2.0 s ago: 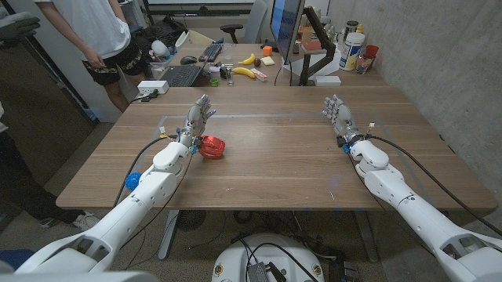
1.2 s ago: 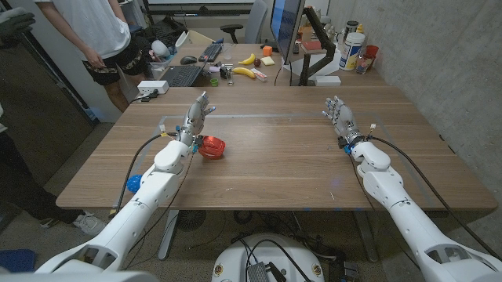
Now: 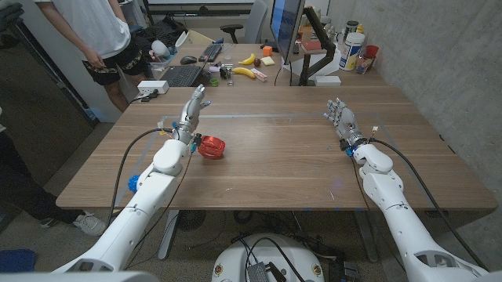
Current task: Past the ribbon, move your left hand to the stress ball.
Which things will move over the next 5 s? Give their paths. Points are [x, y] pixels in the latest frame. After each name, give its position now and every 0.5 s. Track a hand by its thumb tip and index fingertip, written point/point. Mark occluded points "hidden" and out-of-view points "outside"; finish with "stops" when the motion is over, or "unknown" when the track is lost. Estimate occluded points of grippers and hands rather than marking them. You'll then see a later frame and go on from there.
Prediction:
left robot hand: [204, 92]/[202, 85] [204, 87]/[201, 82] [204, 84]/[200, 78] [204, 81]/[200, 75] [204, 80]/[199, 72] [203, 78]/[198, 70] [202, 77]/[196, 67] [201, 77]/[194, 66] [199, 77]/[192, 64] [197, 77]/[190, 64] [195, 77]/[187, 63]

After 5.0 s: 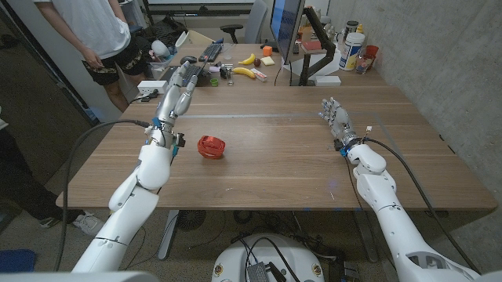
left robot hand: [195, 77]/[187, 63] [193, 77]/[186, 62] [192, 78]/[185, 62] [193, 81]/[186, 64] [193, 84]/[186, 66] [192, 88]/[186, 70] [190, 92]/[184, 74] [187, 97]/[180, 80] [184, 102]/[177, 87] [180, 107]/[174, 93] [176, 112]/[171, 99]

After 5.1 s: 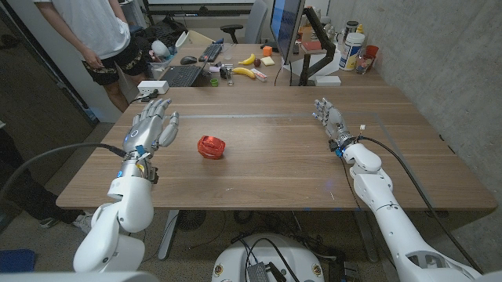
left robot hand: [176, 113]/[170, 100] [173, 117]/[168, 105] [171, 123]/[166, 112] [169, 128]/[164, 118] [168, 132]/[163, 122] [166, 135]/[161, 126] [162, 141]/[158, 133] [158, 148]/[154, 139] [154, 152]/[150, 143] [150, 156]/[146, 147] [147, 159]/[141, 151]

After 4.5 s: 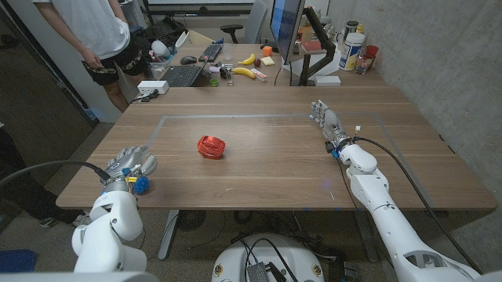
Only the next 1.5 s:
left robot hand: [150, 156]/[146, 147] [147, 159]/[141, 151] [144, 163]/[136, 156] [140, 166]/[132, 160]

